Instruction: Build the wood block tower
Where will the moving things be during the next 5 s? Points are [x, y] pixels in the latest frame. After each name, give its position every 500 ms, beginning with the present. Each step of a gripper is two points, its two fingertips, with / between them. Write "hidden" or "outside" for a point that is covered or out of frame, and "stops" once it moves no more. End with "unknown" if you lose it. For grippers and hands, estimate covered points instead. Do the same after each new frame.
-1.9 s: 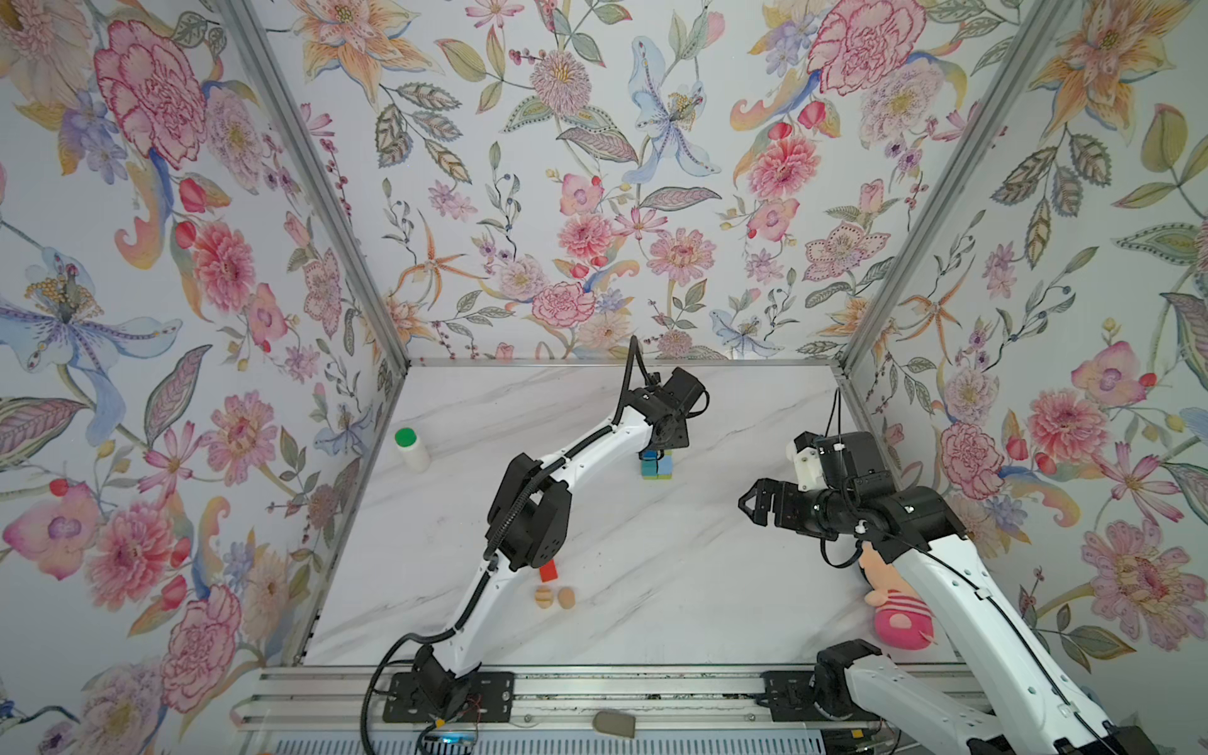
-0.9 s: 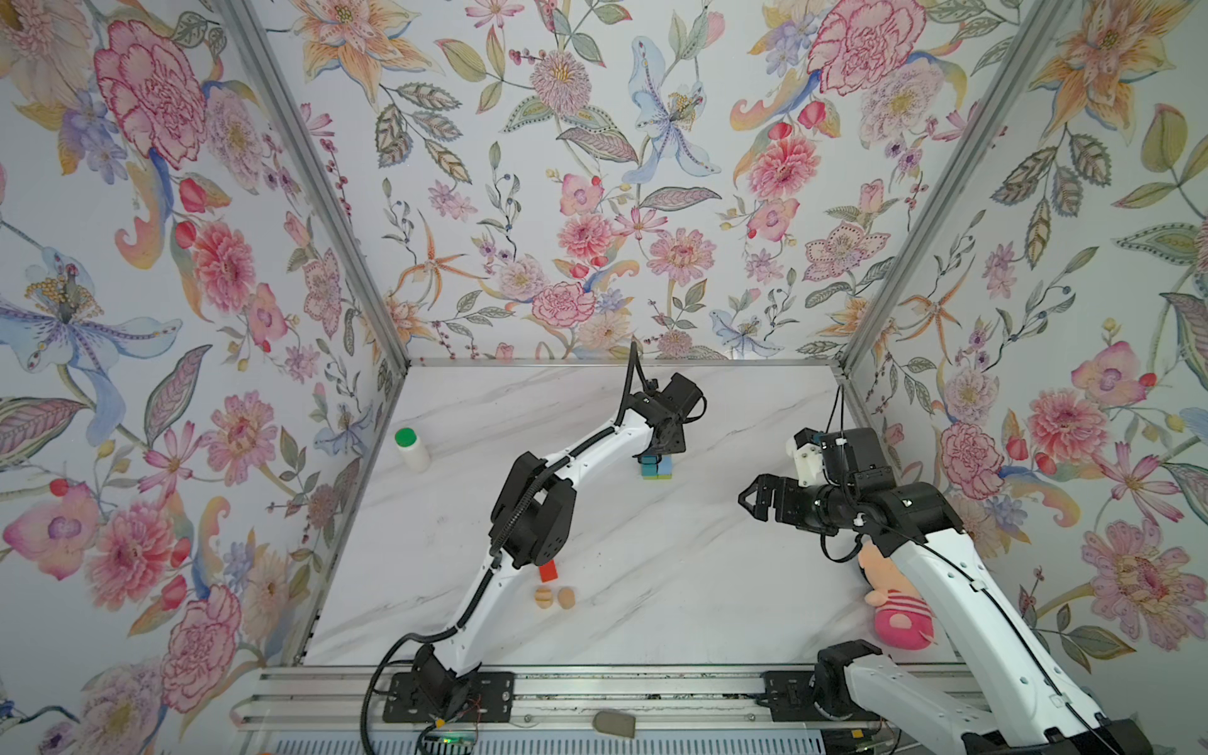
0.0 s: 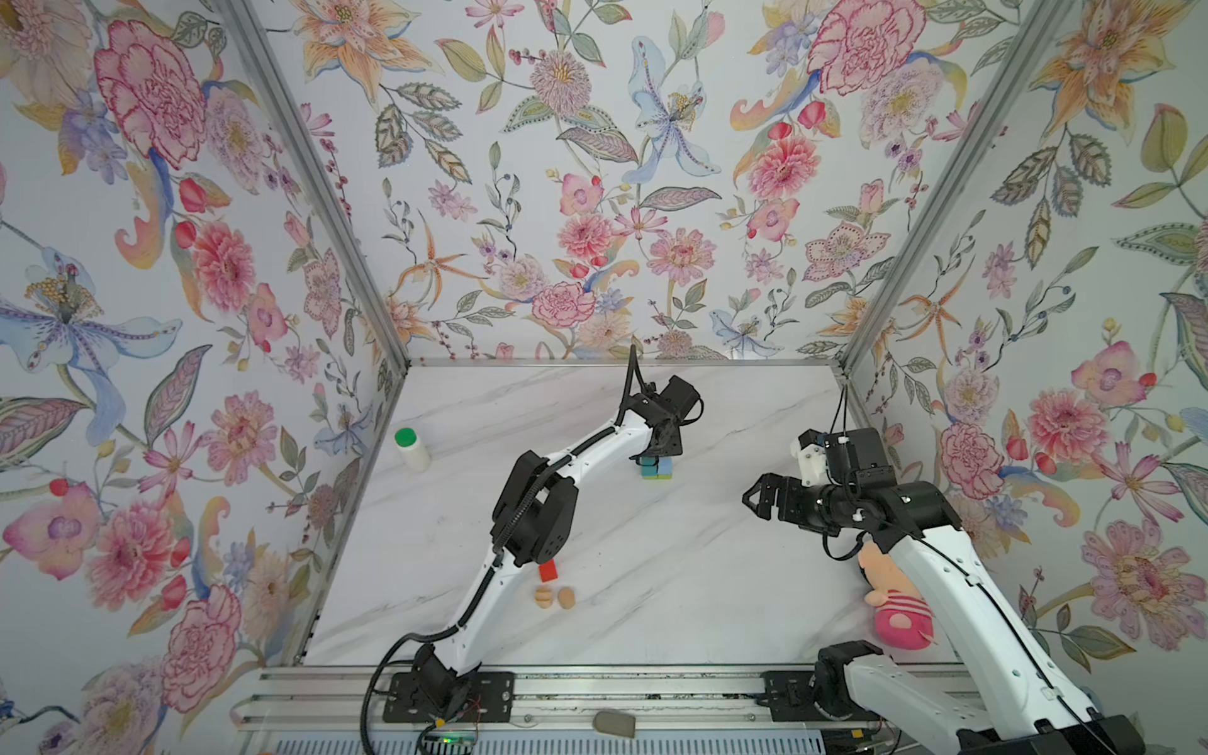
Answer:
robot's left gripper: [640, 446]/[667, 443] [641, 445]/[669, 443] [639, 445]/[670, 443] [641, 439]/[673, 438] [606, 440]/[644, 436] [515, 518]/[556, 507] [479, 559]/[520, 541] [475, 576]/[514, 559] [466, 585]/[506, 568] [463, 574]/[506, 558] [466, 558]/[510, 544]
robot's right gripper: [744, 499]/[789, 512] [746, 498]/[791, 511] [746, 498]/[791, 511] [747, 499]/[791, 513] [738, 495]/[783, 507] [654, 497]/[700, 494] [583, 517]/[616, 512] [543, 544]/[573, 535] [534, 561]/[562, 550] [544, 555]/[566, 546] [551, 538]/[576, 529]

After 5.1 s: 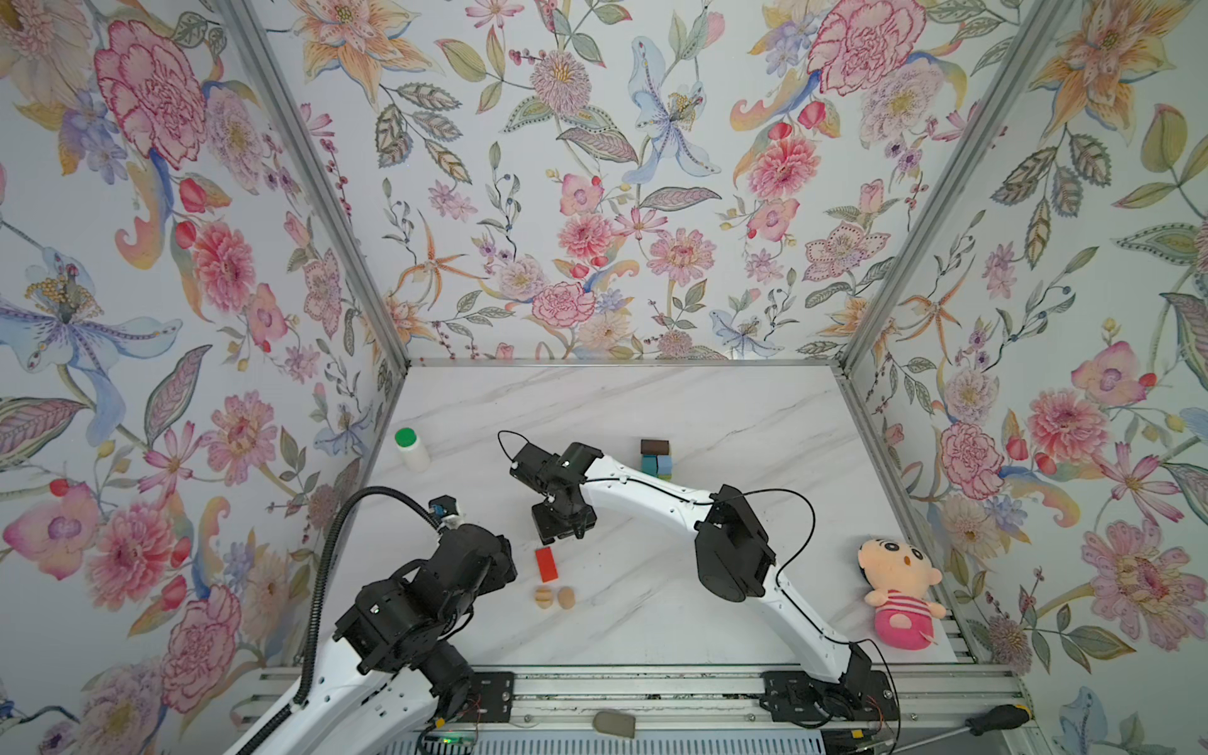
red block: [546, 562] [546, 562] [558, 562] [604, 557] [623, 555] [623, 555] [623, 555] [623, 555] [623, 555] [624, 548] [630, 512]
robot's left gripper: [465, 558]/[509, 544] [456, 567]/[500, 553] [456, 568]/[502, 556] [472, 554]/[517, 547] [490, 542]/[534, 537] [496, 543]/[539, 539] [493, 550]/[536, 544] [500, 550]/[542, 544] [506, 546]/[548, 541] [507, 538]/[550, 537] [512, 527]/[559, 532]
robot's right gripper: [546, 539]/[571, 530] [532, 556]/[557, 545] [543, 558]/[559, 551] [605, 539]/[629, 533] [632, 531]/[665, 526] [592, 553]/[630, 544] [599, 560]/[640, 550] [607, 563]/[641, 555] [605, 562]/[641, 555] [607, 559]/[636, 555] [609, 526]/[637, 525]

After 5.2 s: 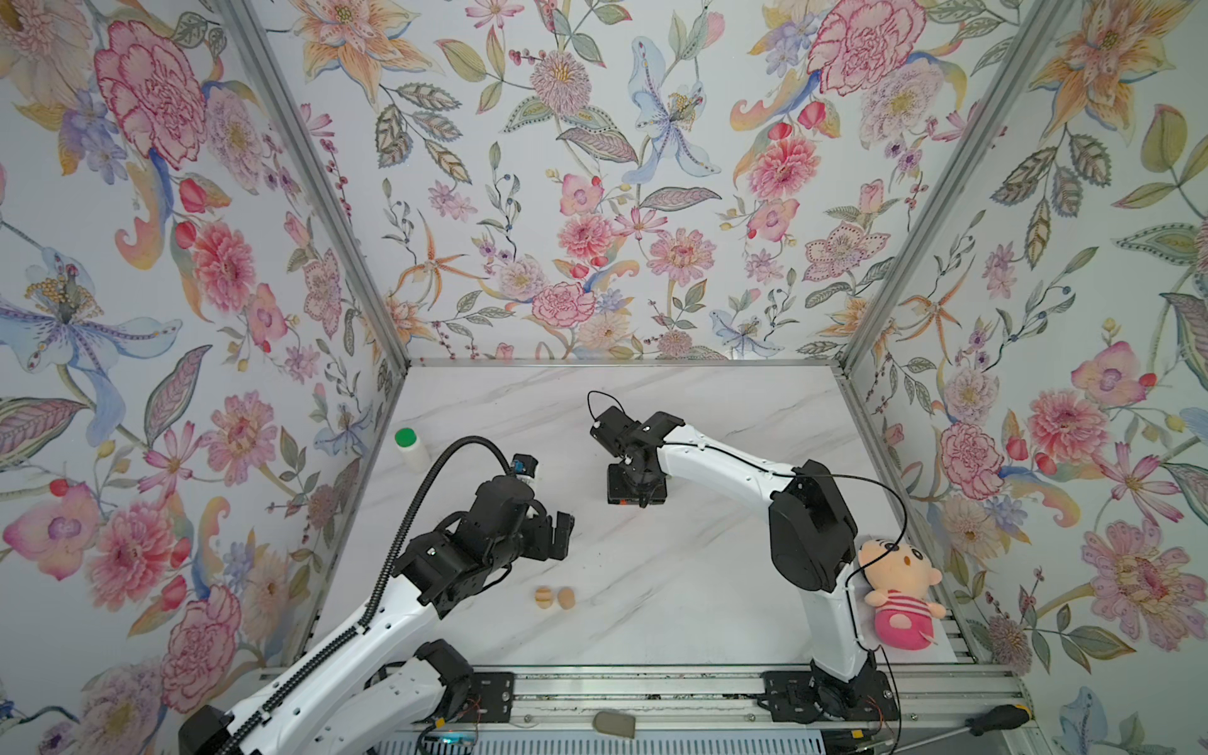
red block: [632, 498] [654, 450] [658, 454] [657, 457] [656, 458] [655, 458] [655, 459] [655, 459] [655, 459] hidden [655, 459]
robot's left gripper: [523, 512]/[573, 521] [551, 466]/[600, 475] [551, 460]/[599, 468] [547, 458]/[595, 466] [544, 457]/[591, 464] [540, 455]/[588, 462] [537, 454]/[585, 461] [538, 453]/[585, 460] [530, 460]/[579, 466] [520, 529]/[566, 533] [520, 571]/[561, 565]
robot's right gripper: [616, 499]/[644, 500] [639, 455]/[666, 455] [646, 456]/[672, 456] [644, 461]/[670, 461] [642, 462]/[669, 462] [642, 461]/[668, 461] [641, 461]/[669, 462] [636, 456]/[673, 457] [639, 445]/[684, 447] [636, 505]/[689, 502] [658, 499]/[711, 498]

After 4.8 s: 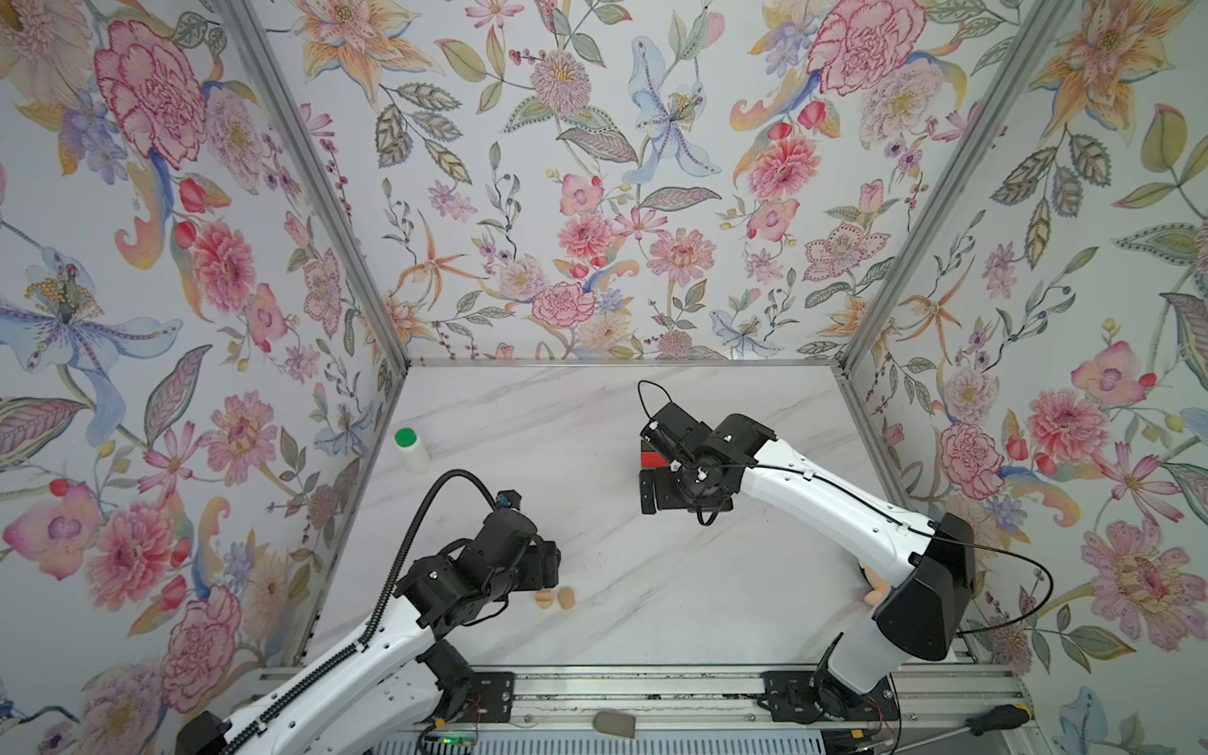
robot's left gripper: [517, 558]/[560, 556] [521, 587]/[559, 580] [520, 602]/[556, 594] [520, 606]/[556, 598] [519, 607]/[554, 600] [519, 601]/[551, 596] [522, 600]/[547, 597] [524, 600]/[545, 597] [528, 595]/[544, 594] [547, 562]/[563, 562] [595, 485]/[611, 488]
robot's right gripper: [647, 503]/[700, 501] [673, 516]/[726, 512] [688, 525]/[740, 522] [690, 522]/[741, 520] [688, 522]/[739, 520] [688, 521]/[740, 519] [689, 520]/[740, 519] [691, 523]/[743, 522] [693, 521]/[744, 521] [695, 519]/[747, 519] [722, 507]/[773, 515]

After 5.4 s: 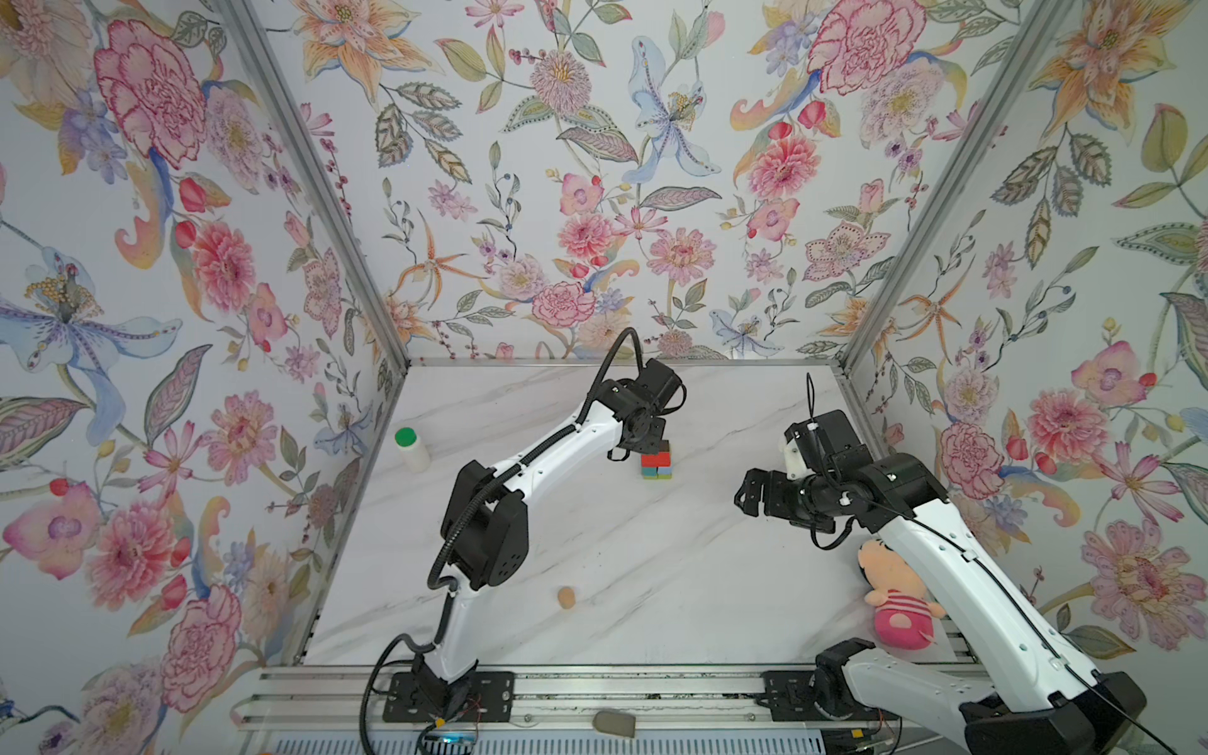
robot's left gripper: [629, 436]/[643, 439] [647, 429]/[661, 434] [643, 438]/[656, 443] [642, 436]/[656, 441] [642, 436]/[655, 441] [640, 429]/[662, 436] [623, 394]/[653, 403] [516, 475]/[555, 478] [457, 568]/[499, 557] [447, 584]/[490, 572] [446, 586]/[490, 575]
robot's right gripper: [736, 500]/[787, 513] [747, 498]/[798, 514] [748, 500]/[800, 518] [749, 501]/[801, 518] [749, 501]/[801, 519] [749, 501]/[801, 519] [739, 501]/[791, 514] [673, 514]/[715, 510] [598, 553]/[634, 540] [566, 586]/[597, 571] [555, 597]/[584, 583]

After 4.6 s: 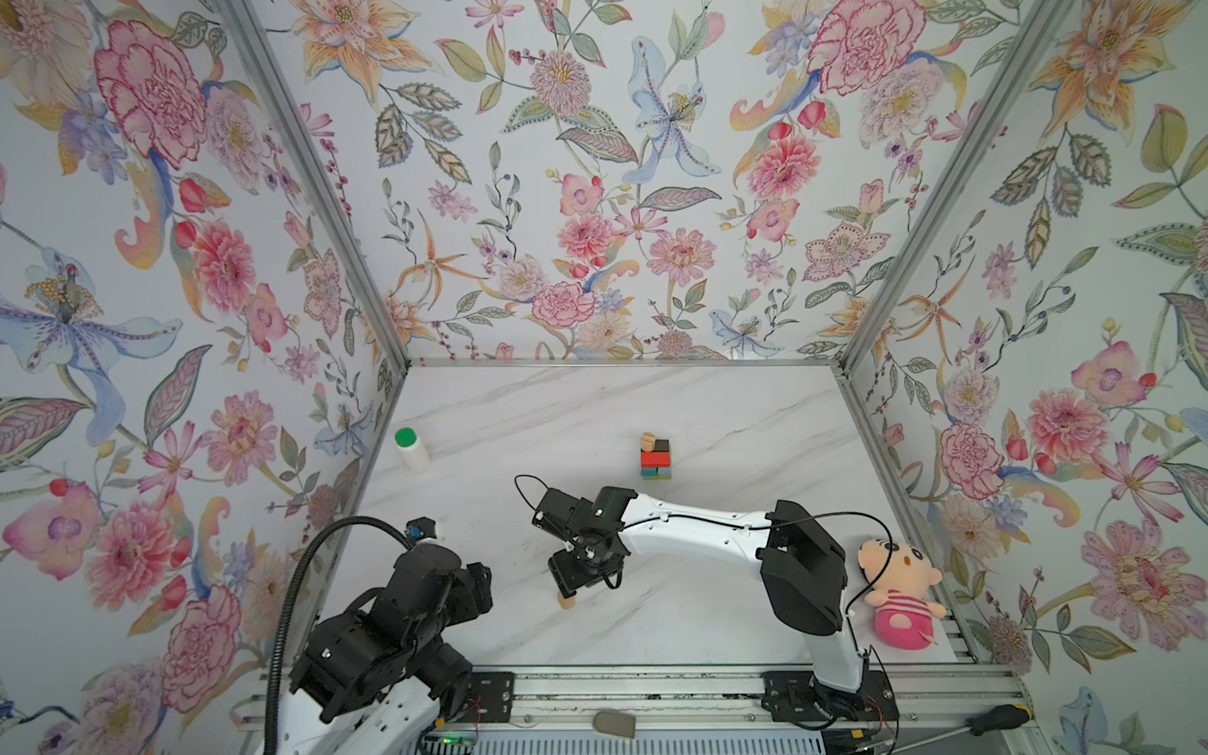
natural wood cylinder: [566, 596] [566, 596] [566, 596] [566, 596] [570, 596] [581, 583] [604, 545] [645, 488] [665, 452] stops
robot's left gripper: [447, 585]/[490, 573] [446, 586]/[490, 575] [446, 585]/[491, 575] [447, 585]/[492, 575] [446, 582]/[491, 573] [453, 570]/[498, 563] [464, 546]/[519, 542] [516, 495]/[567, 500] [546, 463]/[595, 473] stops
robot's right gripper: [561, 589]/[592, 574] [556, 597]/[583, 584] [557, 600]/[580, 588] [559, 599]/[578, 590] [566, 600]/[583, 592] [575, 596]/[591, 589] [598, 548]/[613, 544] [642, 491]/[656, 489] [660, 455]/[674, 454] stops

